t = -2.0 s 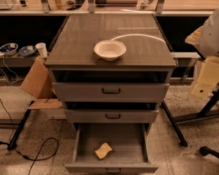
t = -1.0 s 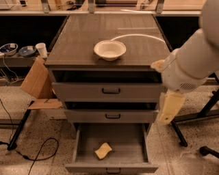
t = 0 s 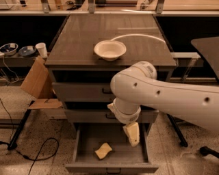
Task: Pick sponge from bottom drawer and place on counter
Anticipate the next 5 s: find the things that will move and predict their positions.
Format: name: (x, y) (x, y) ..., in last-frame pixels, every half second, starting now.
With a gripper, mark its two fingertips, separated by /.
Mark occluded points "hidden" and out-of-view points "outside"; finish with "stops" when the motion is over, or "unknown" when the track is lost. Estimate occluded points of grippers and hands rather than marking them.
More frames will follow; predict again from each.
robot gripper: (108, 106)/(133, 146) (103, 110)/(131, 146) (99, 115)/(128, 145) (94, 119)/(123, 146) (90, 125)/(116, 150) (89, 129)/(115, 151) (87, 131)/(114, 151) (88, 133)/(112, 152) (90, 137)/(112, 155) (95, 139)/(114, 158) (96, 140)/(115, 159)

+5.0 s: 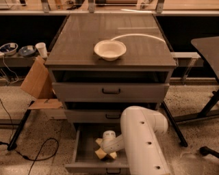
robot gripper: (96, 140)/(115, 159) (97, 142)/(111, 155) (98, 144)/(107, 152) (99, 145)/(104, 150) (97, 142)/(106, 148) (94, 138)/(109, 149) (90, 135)/(112, 153) (89, 138)/(111, 155) (88, 142)/(109, 158) (91, 147)/(104, 156) (92, 148)/(102, 155)

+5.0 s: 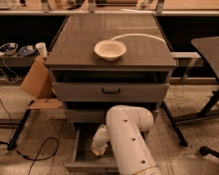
yellow sponge: (100, 148) (101, 146) (102, 144) (101, 144) (100, 137) (98, 121) (96, 104) (96, 92) (96, 84) hidden hidden
robot gripper: (92, 148)/(102, 155) (94, 145)/(103, 152) (95, 144)/(103, 151) (95, 144)/(104, 151) (94, 138)/(103, 146) (92, 123)/(101, 131) (89, 107)/(99, 115) (87, 97)/(97, 104) (87, 89)/(98, 96) (88, 76)/(98, 84) (89, 63)/(99, 71)

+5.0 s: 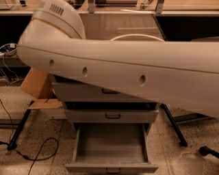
yellow sponge: hidden hidden hidden (103, 21) (100, 15) (101, 14) (107, 15) (109, 14) (108, 14) (104, 18) (103, 21)
robot gripper: (89, 63)/(99, 71) (92, 49)/(102, 56) (94, 35)/(104, 42) (95, 24)/(104, 30) (91, 18)/(100, 25) (93, 18)/(102, 24) (99, 18)/(107, 24) (101, 17)/(108, 23) (99, 15)/(107, 22) (95, 18)/(102, 26) (94, 21)/(101, 29)

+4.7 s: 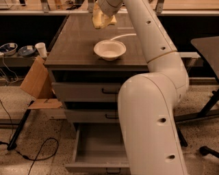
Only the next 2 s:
robot gripper: (94, 20)/(101, 28) (93, 21)/(100, 29) (93, 21)/(100, 31) (93, 19)/(100, 31) (90, 11)/(100, 32)

